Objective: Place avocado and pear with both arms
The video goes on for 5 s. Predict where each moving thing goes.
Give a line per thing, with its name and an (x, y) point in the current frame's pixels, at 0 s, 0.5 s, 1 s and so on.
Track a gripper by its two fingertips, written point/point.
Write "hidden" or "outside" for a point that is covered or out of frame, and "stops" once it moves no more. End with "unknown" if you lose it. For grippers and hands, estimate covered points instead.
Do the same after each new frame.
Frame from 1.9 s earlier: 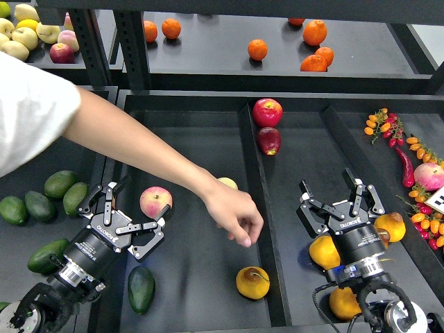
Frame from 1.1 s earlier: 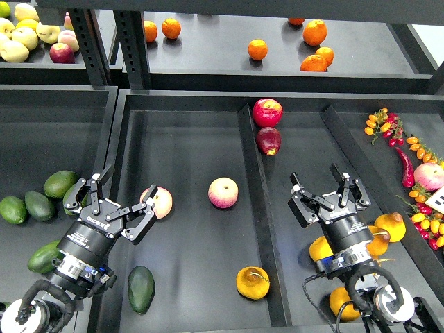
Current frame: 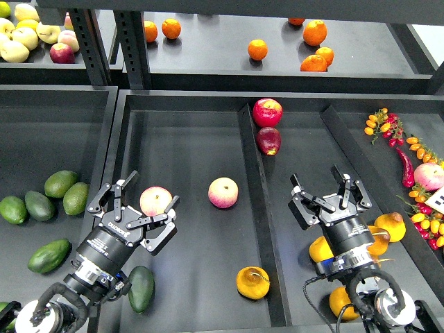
robot's left gripper: (151, 174)/(187, 200) (179, 188)/(188, 234) (180, 213)/(165, 255) (172, 249)/(137, 273) (171, 261)/(131, 274) (158, 263)/(118, 274) (158, 261)/(120, 270) (161, 275)/(123, 285) (156, 278)/(118, 287) (154, 283)/(116, 293) (154, 289)/(121, 297)
robot's right gripper: (331, 172)/(295, 179) (331, 166)/(295, 174) (332, 163)/(296, 170) (335, 155)/(298, 163) (329, 121)/(292, 130) (329, 110)/(291, 119) stops

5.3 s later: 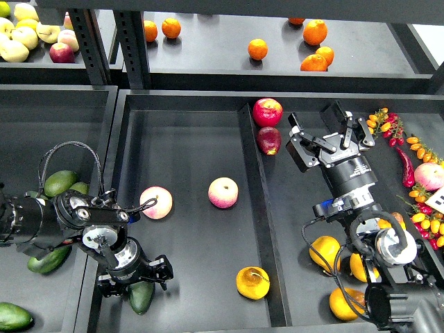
dark green avocado: (142, 289) (144, 283) (145, 265) (131, 234) (91, 213) (33, 224) (35, 247) (47, 255) (55, 246) (62, 236) (60, 233)
bright green avocado: (49, 255) (49, 255) (49, 255) (49, 255) (49, 255) (49, 255) (48, 254) (44, 245) (37, 232) (33, 229) (32, 229)
robot's left gripper: (152, 289)/(123, 297) (146, 295)/(132, 298) (147, 267)/(134, 270) (122, 225)/(110, 229) (78, 208)/(64, 213) (33, 231)/(18, 237) (40, 258)/(23, 264) (50, 261)/(28, 268) (56, 254)/(20, 265) (63, 218)/(24, 236) (71, 177)/(47, 210)
robot's right gripper: (331, 109)/(293, 118) (330, 110)/(292, 119) (329, 110)/(291, 120) (325, 109)/(287, 119) (308, 83)/(269, 96) (298, 72)/(260, 87) (300, 71)/(261, 87) (301, 72)/(262, 87) (300, 74)/(261, 90) (296, 92)/(258, 107) (282, 122)/(246, 138)

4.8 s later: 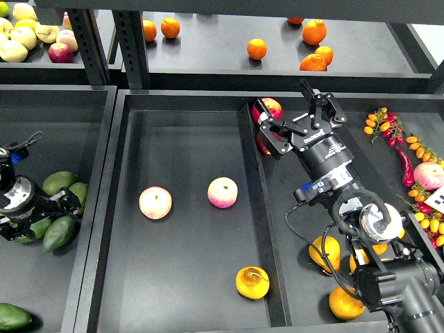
robot's left gripper: (65, 191)/(34, 219) (82, 148)/(71, 188) (81, 108)/(100, 150) (48, 144)/(84, 170) (60, 154)/(99, 170) (82, 171)/(121, 187) (88, 172)/(126, 189) stops
robot's right gripper: (284, 119)/(249, 134) (278, 136)/(243, 153) (273, 178)/(244, 208) (271, 234)/(254, 274) (284, 249)/(279, 291) (284, 264)/(283, 306) (267, 266)/(266, 307) (262, 267)/(260, 306) (258, 271)/(256, 304) (257, 274)/(255, 289) (251, 270)/(249, 278)

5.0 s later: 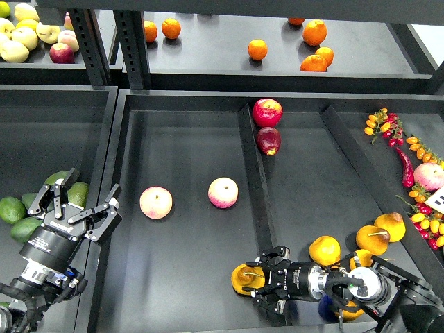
yellow pear: (248, 279) (242, 258) (282, 246) (290, 244) (318, 290) (319, 291) (317, 289) (319, 286) stops
robot's left gripper: (87, 173)/(126, 190) (91, 173)/(129, 190) (98, 176)/(136, 195) (103, 177)/(140, 196) (104, 179)/(141, 199) (105, 180)/(142, 199) (105, 180)/(142, 199) (106, 181)/(143, 201) (109, 180)/(145, 201) (93, 138)/(133, 161) (109, 114)/(148, 143)
robot's right gripper: (251, 271)/(250, 279) (249, 244)/(247, 251) (293, 236)/(290, 244) (315, 264)/(312, 273) (325, 281)/(321, 293) (330, 278)/(323, 299) (334, 264)/(322, 298) (326, 211)/(307, 241) (293, 164)/(265, 186) (302, 134)/(270, 149) (301, 120)/(268, 136)

